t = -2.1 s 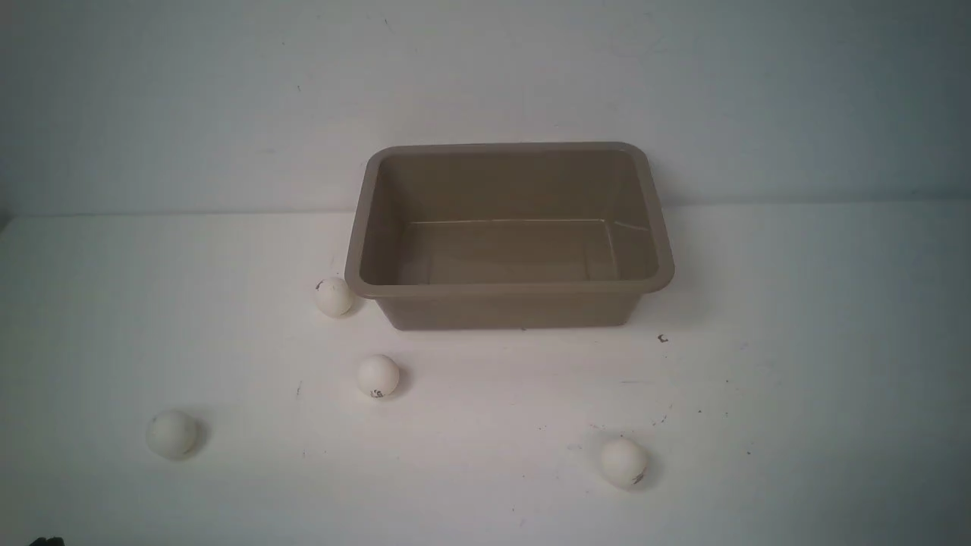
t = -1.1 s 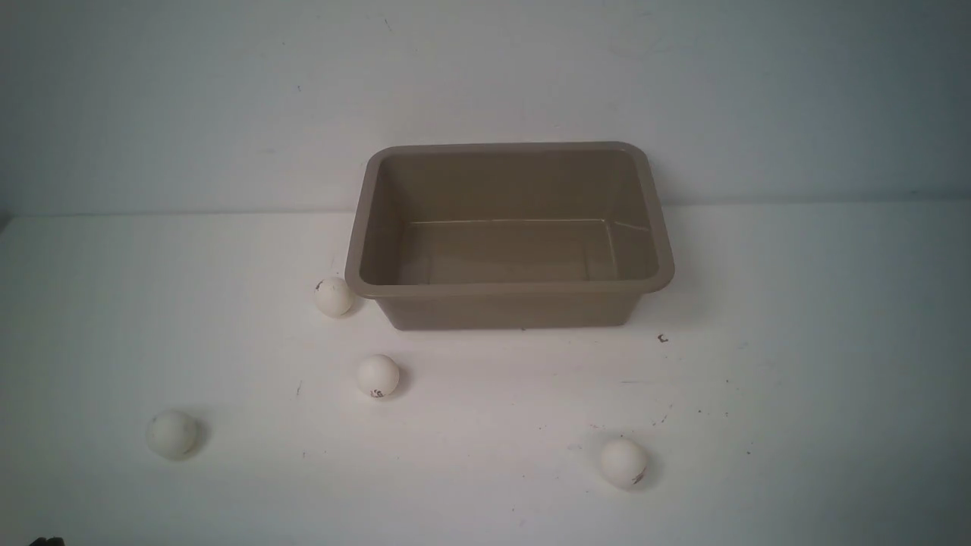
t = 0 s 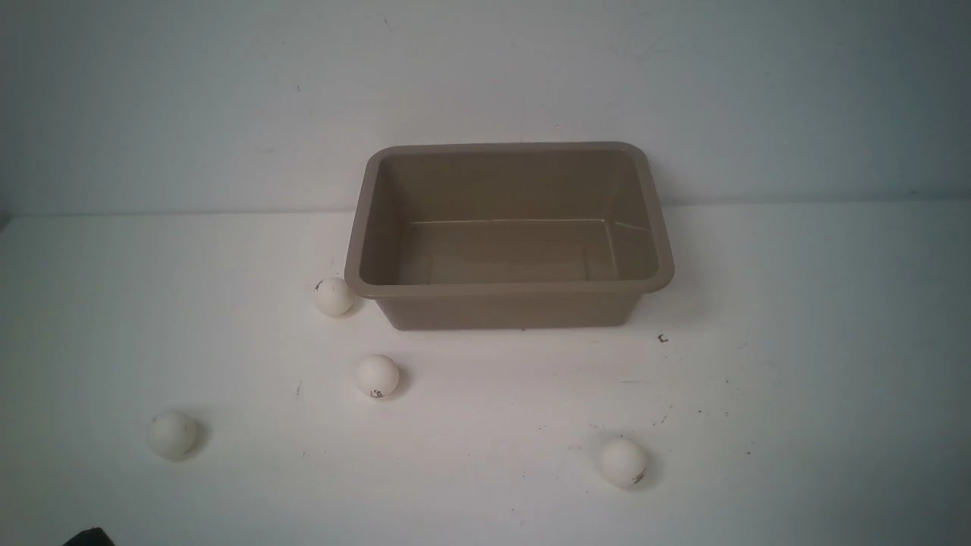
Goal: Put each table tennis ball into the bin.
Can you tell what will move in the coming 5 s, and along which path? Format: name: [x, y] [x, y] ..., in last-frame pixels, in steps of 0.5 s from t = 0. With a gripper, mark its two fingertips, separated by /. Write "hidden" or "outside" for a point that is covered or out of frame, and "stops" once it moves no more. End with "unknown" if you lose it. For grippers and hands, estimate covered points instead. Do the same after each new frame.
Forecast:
white table tennis ball: [173, 434] [173, 434] [173, 434] [173, 434] [173, 434] [173, 434] [173, 434] [173, 434] [173, 434] [209, 407] [299, 341]
robot's left gripper: outside [106, 503]/[106, 503] [19, 421]/[19, 421] outside outside [79, 298]/[79, 298] [142, 422]/[151, 422] [123, 395]/[173, 402] [139, 416]/[192, 423] [152, 443]/[191, 449] [216, 201]/[258, 210]

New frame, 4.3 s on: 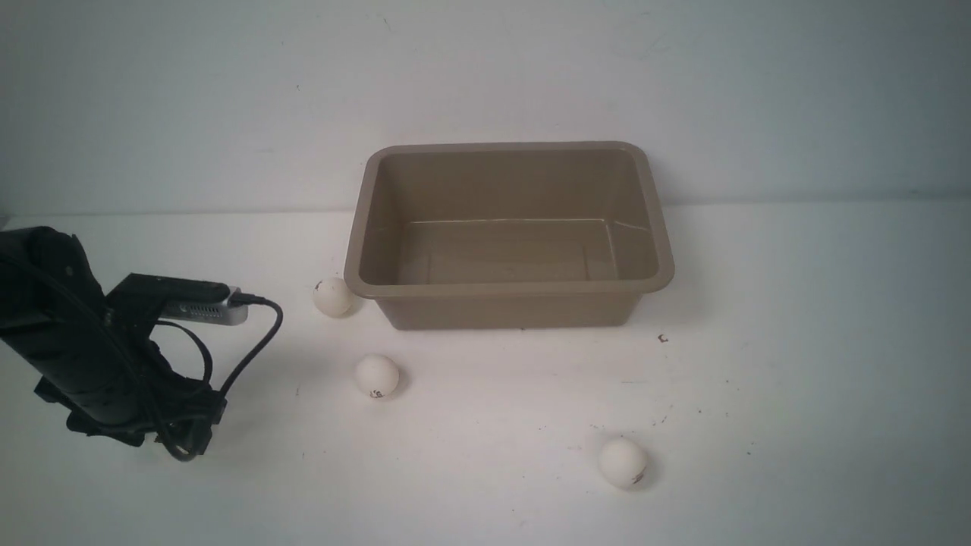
white table tennis ball: [173, 434] [263, 368] [353, 301] [443, 235] [469, 266] [495, 259] [490, 268] [479, 282] [482, 282] [489, 278] [495, 277]
robot's left gripper: [144, 435]/[195, 442] [146, 356]/[187, 362] [371, 177]/[408, 188] [417, 182]/[462, 202] [324, 96]/[384, 127] [292, 112]/[354, 148] [250, 59]/[318, 99] [234, 101]/[302, 143] [219, 92]/[289, 136] [217, 90]/[287, 134] [196, 74]/[267, 121]
robot's right gripper: outside outside outside outside outside [755, 395]/[756, 395] [653, 457]/[664, 448] [581, 445]/[632, 404] [598, 468]/[646, 424] [603, 480]/[638, 447] [588, 355]/[622, 325]

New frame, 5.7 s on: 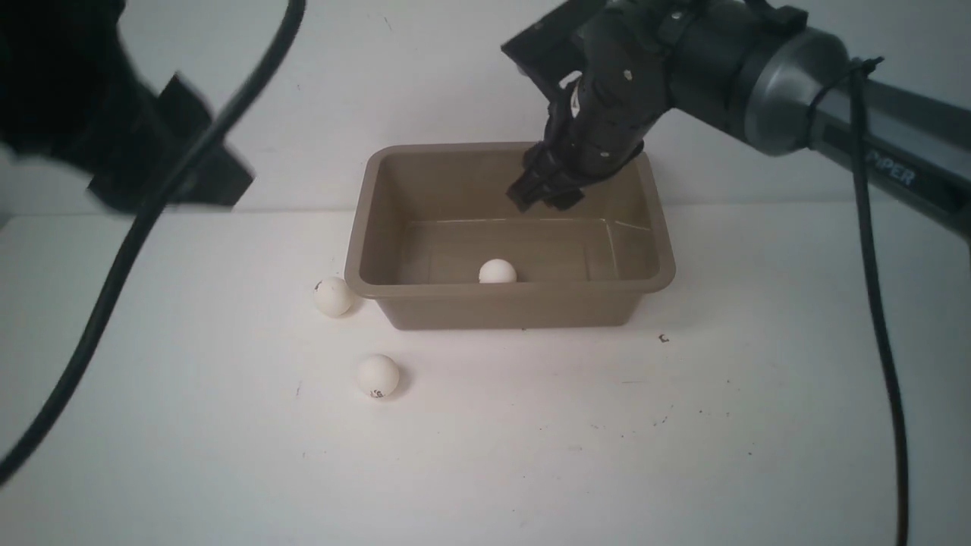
white table tennis ball: hidden [564, 256] [560, 244] [555, 231] [551, 222] stops
white table tennis ball: [378, 376] [378, 376] [378, 376] [378, 376] [378, 376] hidden hidden hidden hidden hidden [455, 266]
robot's left gripper: [158, 134]/[221, 181] [214, 357]/[267, 399] [311, 370]/[356, 400] [345, 339]/[388, 368] [362, 354]/[402, 381] [364, 376]/[403, 403] [389, 352]/[430, 374] [440, 372]/[471, 388] [450, 343]/[482, 362] [436, 202]/[467, 223] [415, 165]/[463, 200]
robot's right gripper: [544, 193]/[577, 168] [569, 154]/[624, 121] outside [780, 29]/outside [796, 12]/outside outside [800, 1]/outside [790, 2]/outside [790, 3]/outside [779, 5]/outside [788, 3]/outside

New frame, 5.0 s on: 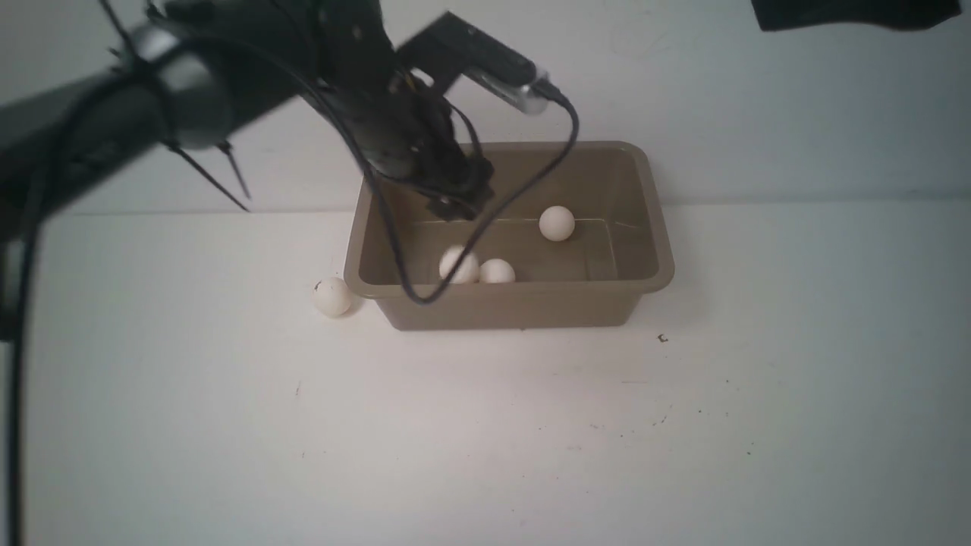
white table tennis ball: [496, 278] [517, 271] [521, 270] [511, 273] [504, 276] [500, 277] [496, 279] [499, 278] [502, 278] [515, 279] [536, 281]
white table tennis ball: [458, 265] [421, 266] [417, 262] [412, 274] [415, 275] [420, 271] [424, 266] [428, 265] stops
white table tennis ball: [335, 296] [335, 296] [335, 296] [335, 296] hidden hidden hidden hidden [448, 177] [457, 190] [475, 212]
robot's left gripper: [420, 167]/[468, 202] [240, 186]/[261, 197] [271, 262]/[306, 273] [289, 271]/[323, 279] [326, 269]/[359, 280] [310, 278]/[343, 290] [316, 291]/[349, 303] [323, 293]/[352, 301] [310, 163]/[344, 171] [460, 216]/[493, 237] [449, 89]/[474, 106]
robot's right gripper: [785, 4]/outside outside outside outside outside outside outside outside outside stops

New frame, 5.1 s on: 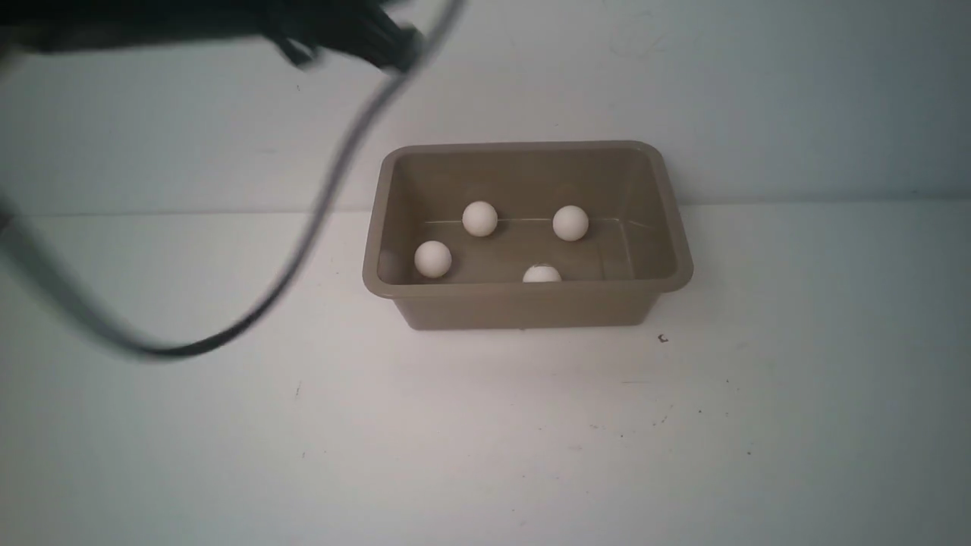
white table tennis ball: [542, 282] [566, 274] [562, 252] [546, 242] [529, 235] [529, 240] stops
robot's left gripper: outside [86, 137]/[86, 137] [116, 344]/[116, 344] [111, 397]/[111, 397] outside outside outside outside outside [33, 533]/[33, 533] outside

